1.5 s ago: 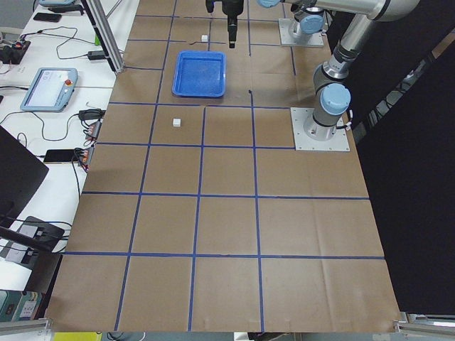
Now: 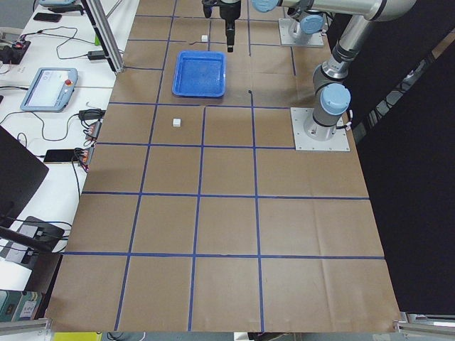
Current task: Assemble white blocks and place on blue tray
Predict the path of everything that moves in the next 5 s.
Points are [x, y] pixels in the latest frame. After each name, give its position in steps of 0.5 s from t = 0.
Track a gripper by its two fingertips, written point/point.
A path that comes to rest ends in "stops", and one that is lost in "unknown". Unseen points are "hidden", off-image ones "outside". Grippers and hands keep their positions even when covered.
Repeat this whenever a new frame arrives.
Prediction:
white block: [176, 122] [176, 122] [176, 122] [176, 122] [176, 122] [176, 122] [178, 114] [181, 101] [192, 86] [202, 71] [205, 73]
robot's left gripper: [230, 53]/[229, 40] [212, 81]/[211, 67] [190, 109]/[191, 95] [179, 127]/[181, 113] [177, 130]/[179, 116] [177, 128]/[178, 118] [177, 125]/[178, 120] [179, 104]/[182, 100] [190, 78]/[195, 76] [200, 72]/[206, 72] [203, 75]/[209, 75]
robot's right gripper: outside outside outside outside outside [218, 14]/[203, 15] [217, 29]/[202, 29] [218, 36]/[204, 37] [218, 39]/[204, 40] [215, 41]/[204, 41] [211, 42]/[206, 42]

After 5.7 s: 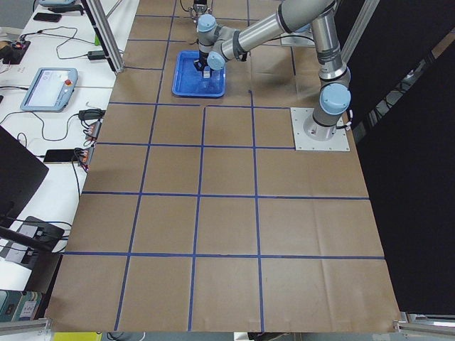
robot's left gripper: [204, 76]/[211, 75] [199, 73]/[213, 73] [195, 65]/[211, 65] [194, 56]/[212, 54] [202, 56]/[219, 49] [212, 54]/[222, 42] [217, 50]/[221, 37] [218, 48]/[220, 35] stops
robot's right gripper: [206, 33]/[201, 33] [206, 25]/[201, 24] [206, 30]/[201, 30] [205, 39]/[199, 39] [205, 45]/[199, 44] [205, 58]/[199, 58] [207, 67]/[201, 66] [211, 71]/[205, 70] [212, 72]/[206, 71] stops

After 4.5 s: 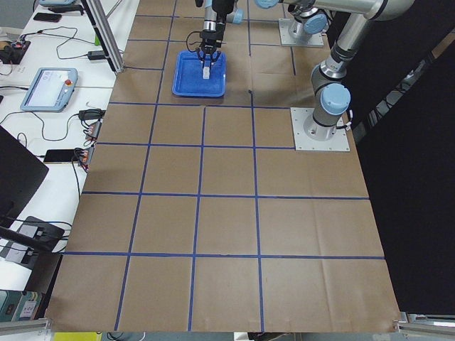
robot's right gripper: [213, 73]/[207, 72] [213, 74]/[207, 73] [213, 73]/[207, 73] [214, 73]/[206, 72] [214, 73]/[205, 72] [213, 73]/[205, 72] [213, 74]/[204, 73] [214, 73]/[204, 72] [214, 72]/[202, 71] [211, 60]/[196, 59] [207, 36]/[193, 34]

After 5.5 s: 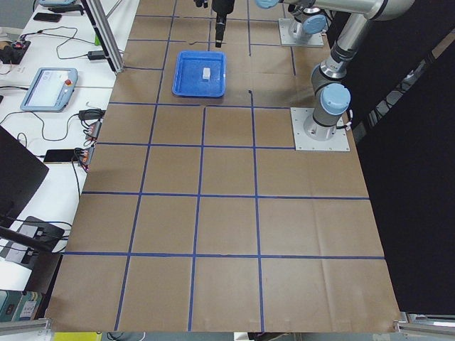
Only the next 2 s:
robot's right gripper: [208, 11]/[199, 6] outside outside outside outside

